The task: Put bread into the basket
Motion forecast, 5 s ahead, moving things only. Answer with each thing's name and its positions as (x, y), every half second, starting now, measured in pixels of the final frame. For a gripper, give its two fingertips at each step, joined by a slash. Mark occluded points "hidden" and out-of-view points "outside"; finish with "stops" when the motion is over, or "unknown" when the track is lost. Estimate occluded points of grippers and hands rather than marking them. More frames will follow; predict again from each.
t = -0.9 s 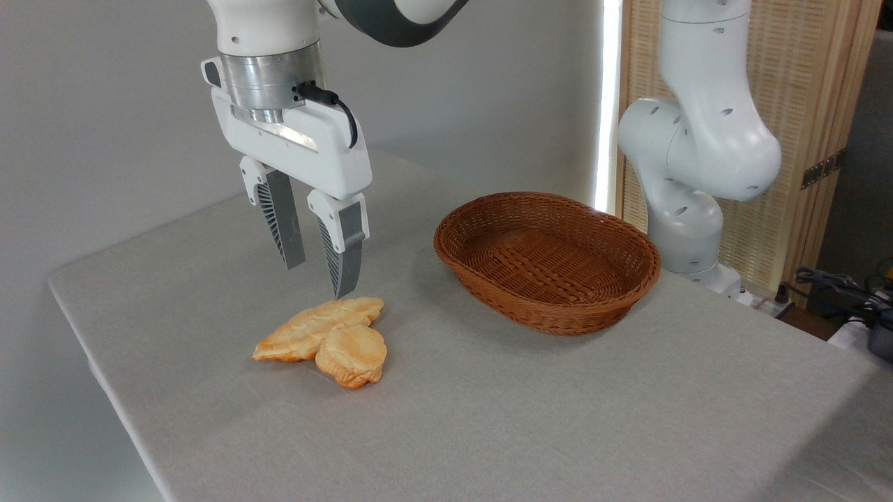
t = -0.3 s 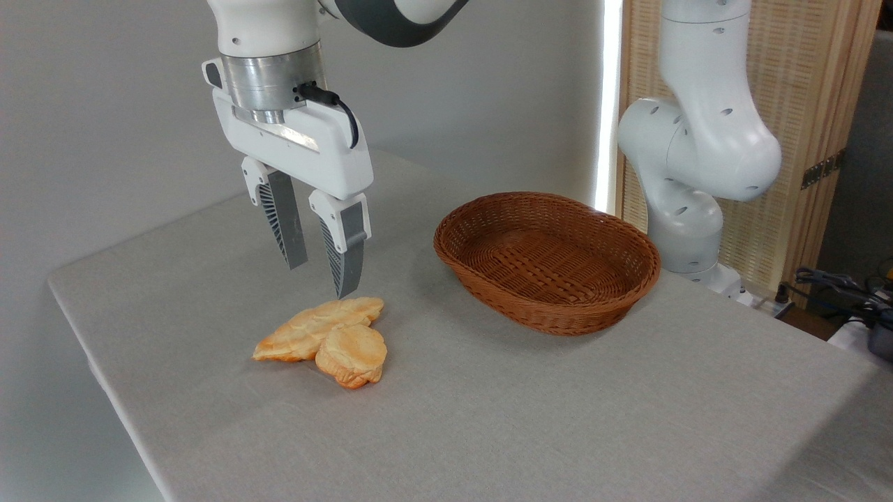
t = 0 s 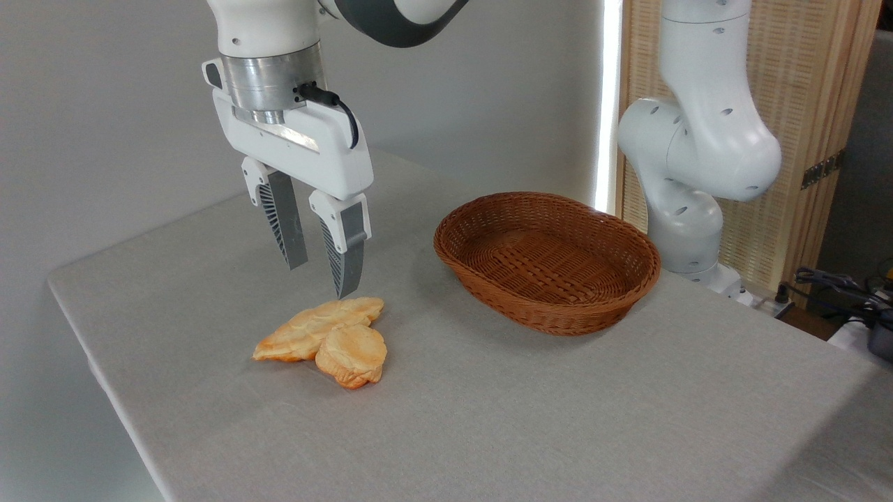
round bread roll: (352, 356) (352, 356) (352, 356) (352, 356) (352, 356) (352, 356) (352, 356) (351, 356) (350, 357) (351, 337) (370, 284)
robot gripper: (297, 265)/(346, 294) (297, 265)/(346, 294) (299, 265)/(346, 294) (316, 273)/(360, 303) (329, 298)/(363, 334) (333, 318)/(361, 358) (336, 328)/(362, 370) (338, 333)/(363, 375) (343, 345)/(359, 368) (345, 328)/(357, 344) (361, 273)/(378, 287)

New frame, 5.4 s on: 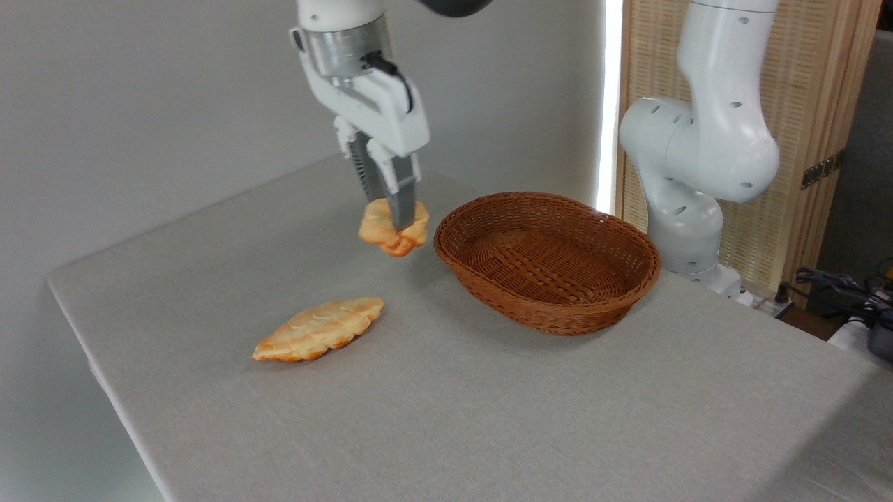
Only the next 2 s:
round bread roll: (393, 226) (439, 232) (485, 237) (491, 245) (488, 252)
robot gripper: (384, 213)/(405, 226) (427, 222)/(450, 234) (471, 230)/(495, 242) (436, 229)/(467, 248) (382, 227)/(420, 253)

